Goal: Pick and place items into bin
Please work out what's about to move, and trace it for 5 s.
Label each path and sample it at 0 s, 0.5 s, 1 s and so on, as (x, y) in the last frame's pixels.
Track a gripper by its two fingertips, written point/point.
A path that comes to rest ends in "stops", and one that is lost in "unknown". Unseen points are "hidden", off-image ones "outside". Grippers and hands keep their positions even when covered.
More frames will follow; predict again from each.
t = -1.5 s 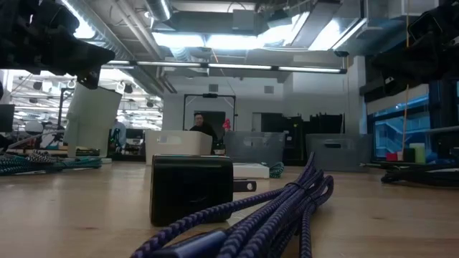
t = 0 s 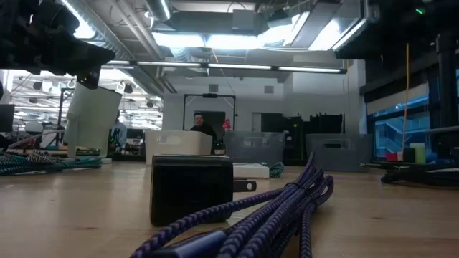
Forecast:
black bundled cable: (427, 176) (427, 176) (427, 176) (427, 176) (434, 176) (421, 152) (350, 73) (338, 87) (336, 113) (336, 143) hidden
robot's left gripper: (113, 57)/(113, 56) (113, 57)/(113, 57) (113, 57)/(113, 57) (113, 57)/(113, 57) (114, 57)/(113, 57) (117, 58)/(116, 58) (122, 62)/(122, 62) (124, 63)/(124, 63) stops
robot's right gripper: (336, 61)/(336, 61) (347, 90)/(348, 91) (428, 134)/(430, 134) (452, 181)/outside outside (454, 178)/(458, 179) (354, 81)/(355, 81) (337, 91)/(337, 91) (337, 138)/(338, 138) (333, 147)/(334, 147) (333, 147)/(335, 147)

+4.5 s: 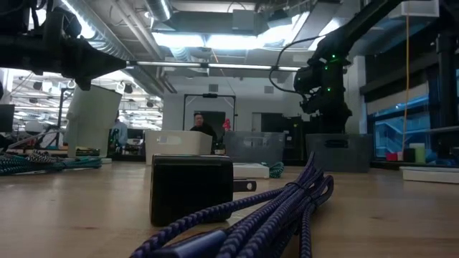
robot's left gripper: (126, 66)/(126, 66) (126, 66)/(126, 66) (126, 66)/(126, 66) (126, 60)/(126, 60) (125, 57)/(125, 57) (125, 49)/(125, 49) (143, 46)/(143, 45) (115, 58)/(115, 58) (63, 116)/(55, 109) (42, 131)/(29, 125) outside
robot's right gripper: (333, 147)/(334, 147) (333, 147)/(335, 147) (337, 131)/(340, 132) (334, 92)/(335, 92) (337, 101)/(338, 102) (358, 107)/(358, 107) (396, 106)/(396, 106) (431, 115)/(431, 115) (434, 113)/(433, 113) (434, 113)/(433, 114) (436, 120)/(435, 121)

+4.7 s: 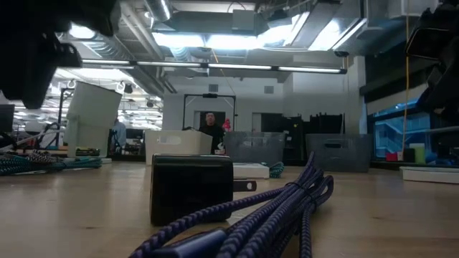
robot's left gripper: (33, 109)/(16, 100) outside outside outside outside outside (141, 63)/(135, 53) (190, 67)/(193, 65) (180, 118)/(181, 118) (177, 151)/(175, 153) (179, 151)/(176, 153)
robot's right gripper: (435, 115)/(434, 116) (433, 120)/(433, 121) (432, 120)/(431, 120) (432, 119)/(431, 120) (432, 119)/(431, 120) (432, 119)/(431, 120) (432, 119)/(431, 120) (427, 116)/(427, 117) (381, 111)/(381, 112) (355, 105)/(355, 106) (346, 108)/(347, 108)

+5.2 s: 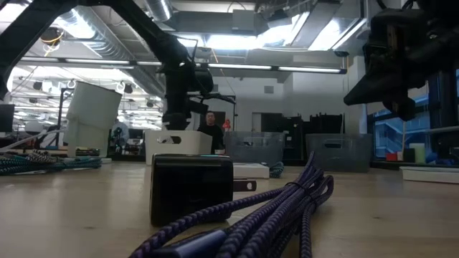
teal braided cable: (273, 170) (273, 170) (273, 170) (273, 170) (273, 170) (273, 170) (273, 170) (273, 170) (277, 170) (281, 164) (283, 124)
robot's left gripper: (181, 147)/(179, 149) (190, 109)/(192, 108) (210, 64)/(210, 64) (205, 68)/(205, 68) (157, 54)/(157, 54) (121, 36)/(121, 36) (112, 24)/(112, 24) (116, 27)/(115, 27) (116, 28)/(116, 28) (116, 28)/(116, 28) (120, 31)/(120, 31)
robot's right gripper: (345, 108)/(346, 109) (346, 109)/(346, 110) (347, 111)/(347, 111) (345, 108)/(345, 108) (315, 61)/(315, 62) (275, 72)/(275, 72) (269, 133)/(278, 134) (263, 159)/(280, 159) (265, 181)/(282, 180) (271, 181)/(272, 181) (274, 135)/(275, 136)

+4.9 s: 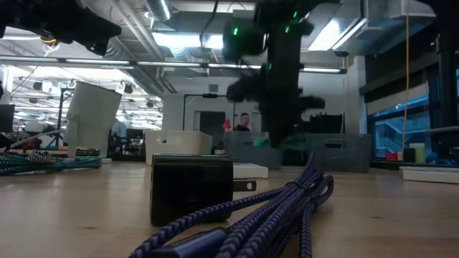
teal braided cable: (281, 143) (288, 52) (317, 72) (323, 120) (328, 137) (333, 154) hidden hidden hidden hidden hidden
robot's left gripper: (120, 31)/(120, 31) (122, 31)/(121, 31) (122, 31)/(122, 31) (122, 31)/(122, 31) (122, 31)/(122, 31) (122, 31)/(122, 31) (122, 32)/(122, 32) (123, 32)/(123, 32) (131, 38)/(131, 38) (155, 38)/(155, 38) (119, 89)/(119, 89)
robot's right gripper: (276, 153)/(277, 153) (283, 62)/(284, 63) (314, 81)/(315, 81) (322, 131)/(323, 131) (338, 153)/(339, 153) (337, 153)/(343, 154) (318, 112)/(323, 113) (308, 76)/(308, 77) (351, 106)/(351, 107) (361, 121)/(361, 121) (381, 146)/(380, 146)

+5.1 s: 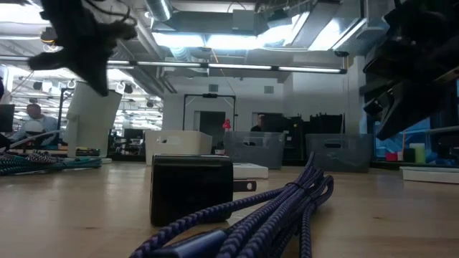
black-and-white braided cable: (37, 158) (37, 158) (37, 158) (42, 154) (64, 134) (127, 85) (211, 41) (259, 23) (261, 25) (260, 30) (259, 33)
robot's left gripper: (105, 96)/(105, 96) (78, 113)/(91, 112) (40, 143)/(57, 144) (42, 162)/(60, 162) (46, 165)/(49, 165) (140, 90)/(142, 89) (231, 28)/(232, 26) (272, 11)/(273, 10) (275, 13)/(275, 11) (273, 17)/(273, 16) (272, 21)/(272, 19)
robot's right gripper: (381, 146)/(380, 146) (383, 145)/(383, 145) (382, 144)/(382, 144) (381, 143)/(381, 143) (378, 140)/(378, 140) (364, 126)/(363, 126) (305, 48)/(304, 49) (285, 18)/(285, 27) outside/(280, 16) (270, 6)/(273, 25) (266, 8)/(267, 14)

